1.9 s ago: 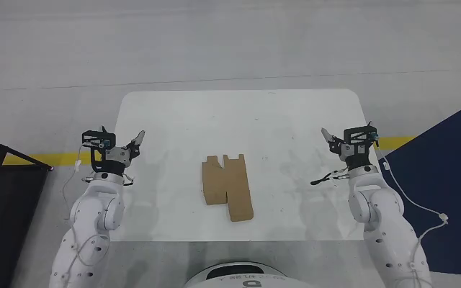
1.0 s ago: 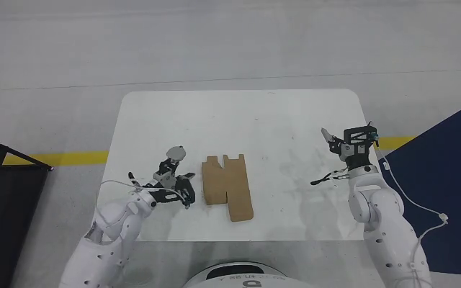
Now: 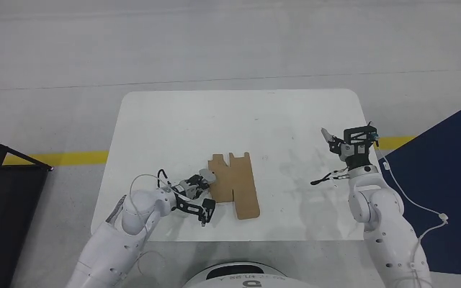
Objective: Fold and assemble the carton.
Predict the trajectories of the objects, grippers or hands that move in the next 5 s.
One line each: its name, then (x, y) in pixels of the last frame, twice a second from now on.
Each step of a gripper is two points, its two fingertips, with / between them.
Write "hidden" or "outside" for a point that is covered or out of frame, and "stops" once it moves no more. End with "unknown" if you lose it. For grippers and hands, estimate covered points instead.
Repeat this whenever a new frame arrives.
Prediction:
brown cardboard carton: (234, 184) (235, 183) (238, 176) (234, 159) (217, 141) (204, 127) (197, 117) (191, 107) (199, 104) (218, 107) (215, 111)
robot's left gripper: (214, 171)/(207, 191) (215, 173)/(206, 193) (224, 176)/(217, 188) (211, 153)/(214, 160) (212, 156)/(216, 164) (220, 143)/(218, 152) (206, 127)/(209, 136) (176, 123)/(184, 130) (157, 96)/(162, 98) (189, 116)/(188, 115) (207, 139)/(212, 146)

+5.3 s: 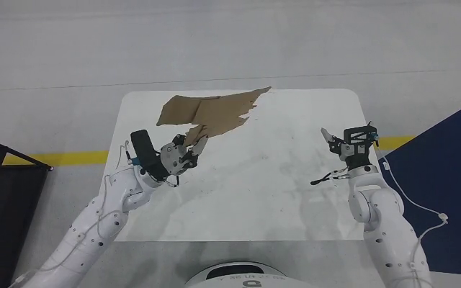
brown cardboard carton: (212, 113) (210, 120) (230, 130) (240, 135) (243, 136) (251, 136) (247, 137) (244, 137) (231, 153) (223, 158) (225, 155)
robot's left gripper: (208, 132)/(212, 140) (212, 147)/(213, 154) (224, 155)/(224, 161) (230, 162)/(230, 168) (231, 157)/(229, 166) (217, 142)/(198, 166) (223, 149)/(216, 157) (212, 140)/(211, 144) (218, 144)/(219, 149) (216, 130)/(217, 135) (221, 129)/(223, 134)
robot's right gripper: (319, 130)/(366, 122) (293, 143)/(319, 126) (286, 167)/(272, 135) (283, 145)/(273, 133) (277, 136)/(277, 136) (282, 136)/(282, 136) (280, 138)/(280, 138) (294, 135)/(293, 120) (254, 164)/(271, 120) (270, 150)/(277, 118) (266, 151)/(272, 122)

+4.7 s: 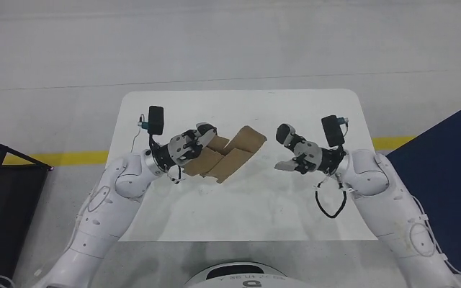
brown cardboard carton: (224, 155) (225, 155) (227, 149) (240, 135) (248, 129) (250, 131) (256, 132) (260, 129) (267, 127) (285, 120) (308, 108)
robot's left gripper: (217, 128)/(218, 133) (221, 130)/(222, 135) (217, 128)/(218, 133) (192, 122)/(202, 156) (199, 113)/(216, 163) (204, 109)/(223, 158) (225, 131)/(233, 180) (220, 120)/(231, 170) (214, 109)/(225, 163) (143, 105)/(157, 165) (144, 106)/(157, 165)
robot's right gripper: (276, 168)/(275, 130) (253, 158)/(259, 130) (242, 148)/(243, 146) (255, 136)/(255, 136) (259, 135)/(259, 134) (261, 137)/(261, 137) (262, 133)/(262, 133) (266, 126)/(266, 126) (277, 127)/(277, 126) (329, 111)/(329, 111) (314, 115)/(313, 115)

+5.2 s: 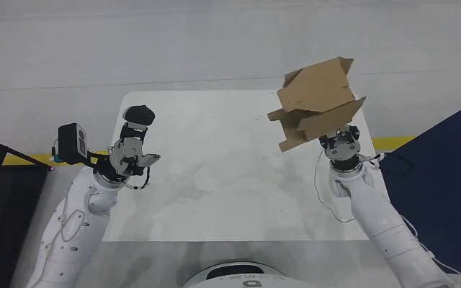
brown cardboard carton: (317, 103) (313, 100) (281, 122) (268, 135) (271, 133) (268, 132) (260, 135) (259, 145) (264, 159) (261, 168) (260, 143)
robot's left gripper: (144, 106)/(157, 165) (144, 105)/(157, 165) (168, 84)/(198, 147) (183, 58)/(219, 115) (210, 70)/(239, 125) (231, 86)/(251, 141) (217, 81)/(240, 137) (214, 73)/(239, 127) (242, 90)/(254, 146) (244, 99)/(251, 158) (214, 89)/(234, 146)
robot's right gripper: (333, 113)/(333, 113) (328, 115)/(328, 115) (296, 128)/(296, 128) (281, 144)/(281, 144) (268, 145)/(268, 145) (259, 152)/(259, 152) (262, 152)/(262, 152) (262, 159)/(262, 159) (267, 158)/(266, 158) (266, 157)/(266, 158) (275, 143)/(275, 143)

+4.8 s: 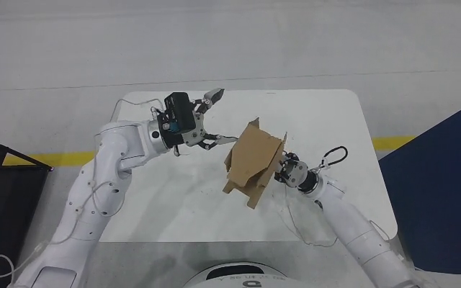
brown cardboard carton: (255, 161) (269, 117) (268, 113) (268, 110) (270, 110) (272, 110) (268, 111) (272, 107) stops
robot's left gripper: (221, 88)/(238, 147) (209, 95)/(230, 149) (212, 84)/(243, 136) (226, 74)/(257, 116) (226, 83)/(258, 123) (241, 88)/(269, 122) (240, 86)/(266, 119) (253, 91)/(271, 121) (241, 79)/(266, 113) (248, 79)/(271, 114) (256, 82)/(276, 120)
robot's right gripper: (268, 154)/(267, 154) (273, 137)/(273, 137) (274, 127)/(274, 127) (276, 128)/(275, 128) (276, 128)/(275, 128) (275, 134)/(275, 134) (272, 133)/(272, 134) (280, 128)/(280, 128) stops

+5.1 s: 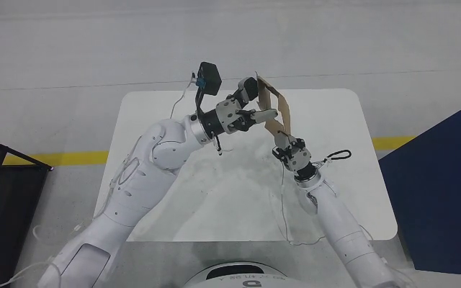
brown cardboard carton: (274, 107) (280, 106) (277, 104) (279, 102) (280, 100) (284, 97) (280, 99) (283, 101) (287, 100) (292, 97) (288, 96)
robot's left gripper: (256, 83)/(276, 120) (262, 83)/(279, 105) (250, 82)/(281, 115) (251, 79)/(282, 109) (261, 83)/(278, 99) (262, 84)/(276, 98) (252, 80)/(273, 100) (244, 75)/(277, 107) (254, 79)/(282, 111) (269, 88)/(281, 105) (260, 78)/(276, 98)
robot's right gripper: (280, 129)/(279, 129) (281, 129)/(281, 129) (284, 126)/(283, 126) (287, 124)/(287, 124) (287, 123)/(287, 123) (293, 121)/(292, 121) (295, 121)/(295, 121) (297, 120)/(297, 120) (301, 118)/(301, 118) stops

